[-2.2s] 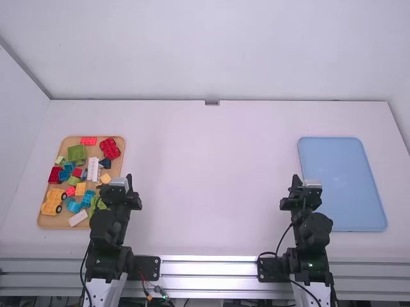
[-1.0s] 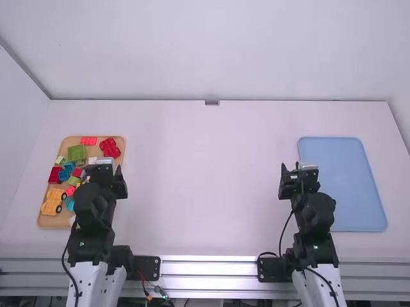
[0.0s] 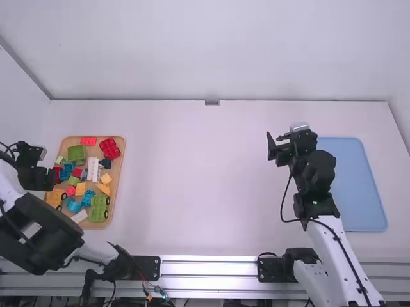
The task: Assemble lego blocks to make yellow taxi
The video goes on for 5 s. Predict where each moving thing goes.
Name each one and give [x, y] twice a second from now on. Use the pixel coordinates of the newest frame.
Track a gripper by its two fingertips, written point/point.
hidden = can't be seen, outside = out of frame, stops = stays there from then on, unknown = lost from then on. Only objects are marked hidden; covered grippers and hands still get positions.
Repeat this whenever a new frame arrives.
yellow lego car base: [54, 201] [54, 201] [54, 201] [54, 201] [54, 201] [54, 201] [54, 201] [54, 201] [54, 201] [54, 199] [52, 187]
robot's left gripper: [27, 179]/[56, 181] [28, 190]/[54, 193] [34, 188]/[57, 192] [37, 184]/[60, 189] [48, 192]/[68, 196] [46, 194]/[65, 197] [46, 194]/[64, 197] [47, 194]/[66, 198] [48, 194]/[67, 198] [50, 195]/[65, 197] [52, 197]/[65, 199]

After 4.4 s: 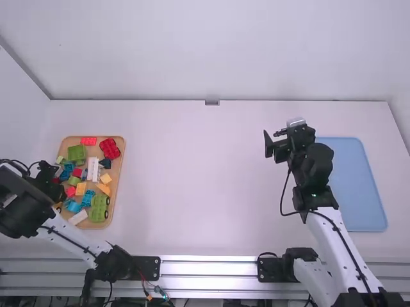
yellow lego car base: [54, 201] [52, 190] [57, 175] [110, 150] [182, 156] [207, 184] [209, 190] stops
robot's left gripper: [50, 195]/[65, 197] [51, 197]/[65, 199] [49, 173]/[63, 175] [111, 132]/[121, 141] [197, 139]/[199, 153] [214, 181]/[214, 195] [216, 178]/[217, 198] [213, 163]/[216, 187] [135, 142]/[158, 156] [59, 186]/[89, 178] [73, 194]/[88, 189]
robot's right gripper: [265, 131]/[295, 122] [265, 131]/[295, 122] [265, 131]/[295, 122] [265, 128]/[296, 119] [266, 126]/[296, 118] [267, 131]/[298, 123] [269, 137]/[302, 129] [268, 131]/[300, 125] [268, 130]/[299, 124] [260, 131]/[291, 122] [257, 126]/[287, 118]

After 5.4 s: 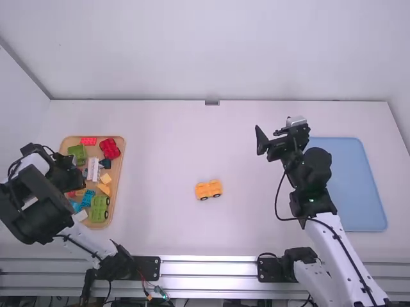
yellow lego brick: [81, 189] [80, 191] [80, 193] [80, 196] [81, 199] [82, 197] [83, 195] [84, 194] [89, 181] [116, 152] [188, 138]
blue lego brick: [88, 198] [89, 199] [90, 201] [89, 204] [89, 207] [88, 209] [88, 209] [88, 209] [88, 209] [88, 209] hidden
robot's left gripper: [73, 188]/[85, 186] [77, 186]/[87, 185] [79, 189]/[89, 188] [80, 200]/[91, 197] [79, 201]/[90, 199] [79, 192]/[89, 189] [82, 198]/[93, 194] [83, 198]/[91, 194] [86, 193]/[93, 190] [117, 144]/[123, 146] [192, 138]/[193, 145]
robot's right gripper: [257, 126]/[287, 118] [257, 126]/[287, 118] [257, 126]/[287, 118] [257, 126]/[287, 118] [257, 126]/[287, 118] [257, 127]/[287, 119] [256, 128]/[286, 119] [255, 128]/[285, 119] [249, 132]/[278, 120] [228, 138]/[249, 119] [215, 144]/[217, 121]

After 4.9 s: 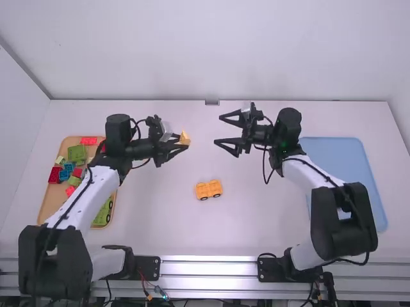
yellow lego brick: [184, 138] [204, 139] [213, 140] [223, 141] [232, 143] [242, 177] [241, 179] [238, 183] [238, 187] stops
robot's left gripper: [185, 138]/[188, 145] [205, 140]/[205, 147] [205, 142]/[205, 149] [206, 137]/[204, 155] [189, 138]/[202, 152] [168, 118]/[189, 130] stops
robot's right gripper: [215, 142]/[219, 118] [204, 154]/[202, 132] [201, 145]/[201, 134] [200, 141]/[200, 134] [227, 139]/[231, 137] [236, 172]/[243, 171] [240, 173]/[245, 179] [240, 180]/[242, 187] [241, 184]/[242, 191] [239, 175]/[243, 198] [242, 167]/[252, 189]

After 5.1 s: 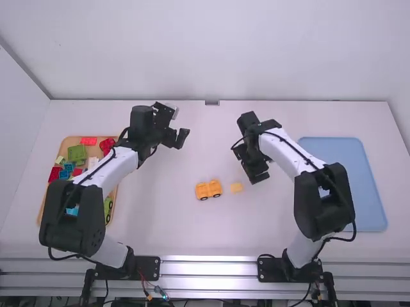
yellow lego brick: [237, 187] [237, 187] [237, 187] [237, 187] [237, 187] [237, 187] [236, 187] [236, 188] [234, 188] [229, 183] [225, 177]
robot's left gripper: [167, 120]/[188, 131] [165, 132]/[186, 144] [187, 149]/[196, 170] [196, 168]/[199, 194] [200, 178]/[203, 200] [198, 176]/[205, 199] [198, 176]/[206, 197] [197, 176]/[204, 199] [204, 174]/[207, 197] [210, 177]/[212, 198] [210, 180]/[211, 197]
robot's right gripper: [241, 158]/[254, 179] [242, 149]/[264, 135] [239, 169]/[239, 145] [240, 173]/[237, 148] [234, 192]/[235, 167] [237, 196]/[237, 176] [236, 192]/[236, 182] [237, 193]/[236, 187] [235, 191]/[235, 185] [230, 186]/[229, 180] [227, 181]/[226, 174]

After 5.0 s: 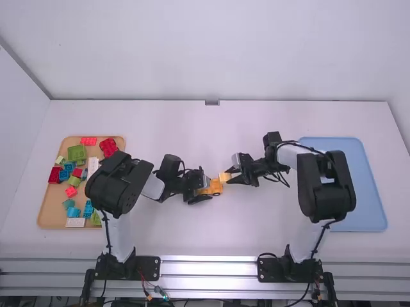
yellow lego brick: [225, 177] [222, 179] [218, 185] stops
robot's right gripper: [227, 181]/[226, 174] [218, 186]/[218, 179] [217, 189]/[217, 182] [218, 192]/[218, 186] [218, 191]/[218, 185] [217, 192]/[218, 184] [221, 183]/[221, 176] [216, 186]/[216, 186] [214, 187]/[214, 187] [219, 185]/[219, 170] [228, 178]/[234, 153]

